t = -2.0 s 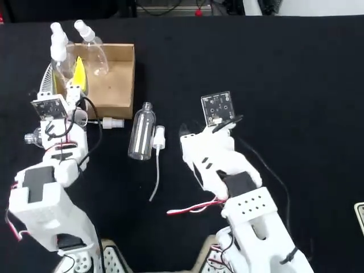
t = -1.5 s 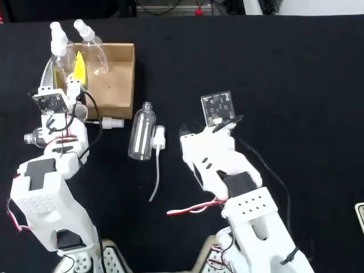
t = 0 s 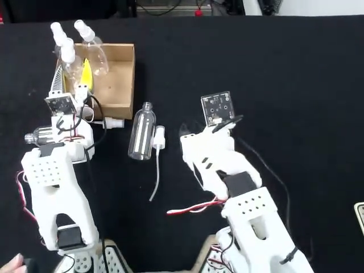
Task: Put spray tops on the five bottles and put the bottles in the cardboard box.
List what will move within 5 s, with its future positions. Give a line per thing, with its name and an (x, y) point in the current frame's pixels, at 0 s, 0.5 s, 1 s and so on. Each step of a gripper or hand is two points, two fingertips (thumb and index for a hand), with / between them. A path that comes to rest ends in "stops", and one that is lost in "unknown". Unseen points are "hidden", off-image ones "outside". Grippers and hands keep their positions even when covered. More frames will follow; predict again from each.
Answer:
clear bottle with white spray top: (73, 69) (73, 68) (72, 66) (72, 65) (72, 65) (68, 65) (67, 64) (67, 64) (67, 64) (67, 64) (70, 66)
left gripper: (61, 65)/(86, 59) (60, 63)/(86, 57) (60, 62)/(85, 56) (59, 61)/(85, 55) (59, 61)/(85, 55) (56, 63)/(79, 55) (55, 63)/(79, 54) stops
human hand: (20, 256)/(25, 268) (22, 255)/(25, 268) (25, 255)/(25, 269) (28, 255)/(25, 270) (28, 256)/(23, 271) (26, 259)/(21, 272) (32, 260)/(26, 272) (35, 263)/(29, 272) (34, 263)/(29, 272) stops

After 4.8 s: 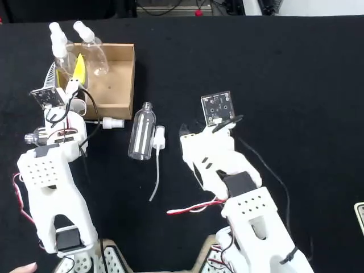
clear bottle with white spray top: (67, 64) (74, 68) (72, 73) (73, 71) (75, 70) (75, 69) (77, 68) (78, 68) (79, 68) stops
left gripper: (55, 62)/(80, 53) (56, 63)/(84, 54) (56, 62)/(85, 54) (57, 62)/(86, 54) (59, 61)/(89, 55) (61, 60)/(90, 54) (62, 61)/(91, 55) (64, 62)/(93, 57) (65, 63)/(94, 58) (65, 62)/(93, 57) (63, 59)/(92, 54)
human hand: (36, 265)/(30, 272) (35, 267)/(30, 272) (47, 263)/(42, 272) (49, 260)/(45, 271) (49, 256)/(46, 267) (45, 252)/(42, 264) (38, 252)/(35, 264) (31, 252)/(27, 265) (24, 253)/(20, 266) (21, 250)/(16, 264) (21, 254)/(15, 267)

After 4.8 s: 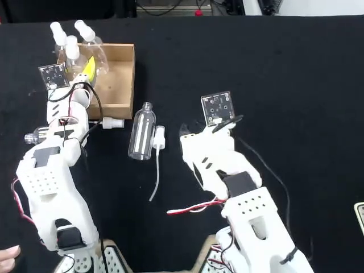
left gripper: (65, 61)/(93, 56) (60, 55)/(90, 49) (61, 58)/(92, 53) (49, 61)/(81, 54) (10, 81)/(41, 69) (2, 108)/(28, 94) (11, 103)/(41, 93) (24, 99)/(53, 90) (28, 97)/(56, 89) (23, 98)/(51, 89) (10, 107)/(40, 97)
human hand: (19, 249)/(14, 263) (23, 260)/(17, 272) (22, 266)/(16, 272) outside outside outside outside outside outside outside outside

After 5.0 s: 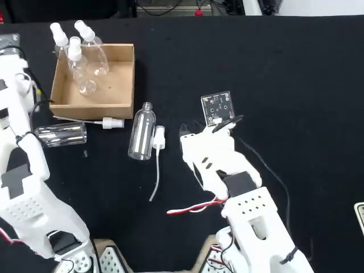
clear open bottle: (57, 135) (64, 139) (64, 139) (64, 139) (64, 139) (64, 139) (62, 138) (61, 138) (63, 140) (68, 156) (53, 163)
left gripper: (10, 107)/(40, 97) (16, 136)/(47, 126) (19, 136)/(48, 121) (33, 147)/(54, 124) (46, 158)/(59, 126) (57, 166)/(63, 129) (58, 161)/(59, 129) (60, 162)/(58, 131) (60, 165)/(61, 134) (59, 173)/(67, 147) (39, 173)/(65, 153)

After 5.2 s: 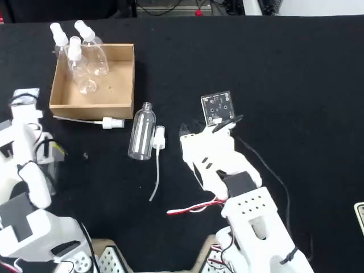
clear open bottle: (47, 165) (44, 167) (40, 169) (39, 171) (38, 172) (35, 173) (27, 173) (23, 175) stops
left gripper: (31, 173)/(64, 156) (28, 171)/(62, 154) (24, 169)/(60, 151) (26, 173)/(64, 154) (26, 177)/(64, 158) (23, 178)/(61, 160) (20, 178)/(52, 162) (14, 181)/(44, 166) (14, 181)/(45, 167) (13, 181)/(44, 169) (13, 181)/(45, 174)

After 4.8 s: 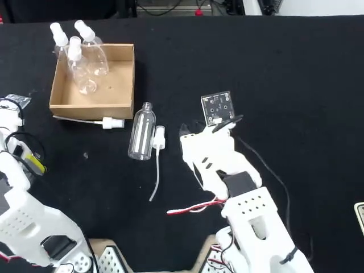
clear open bottle: (20, 177) (21, 178) (25, 176) (28, 174) (32, 171) (57, 167) (79, 164) (87, 162) (93, 162) (95, 167) (94, 168)
left gripper: (13, 182)/(45, 172) (14, 180)/(45, 177) (18, 176)/(50, 174) (23, 172)/(55, 167) (27, 167)/(60, 161) (49, 160)/(82, 156) (68, 155)/(100, 152) (76, 152)/(107, 149) (81, 151)/(112, 147) stops
right gripper: (184, 124)/(197, 121) (184, 124)/(197, 121) (181, 126)/(195, 122) (179, 128)/(192, 124) (176, 130)/(189, 126) (168, 140)/(181, 136) (162, 147)/(176, 144) (161, 147)/(176, 143) (160, 147)/(176, 143) (159, 147)/(175, 144) (154, 144)/(172, 142)

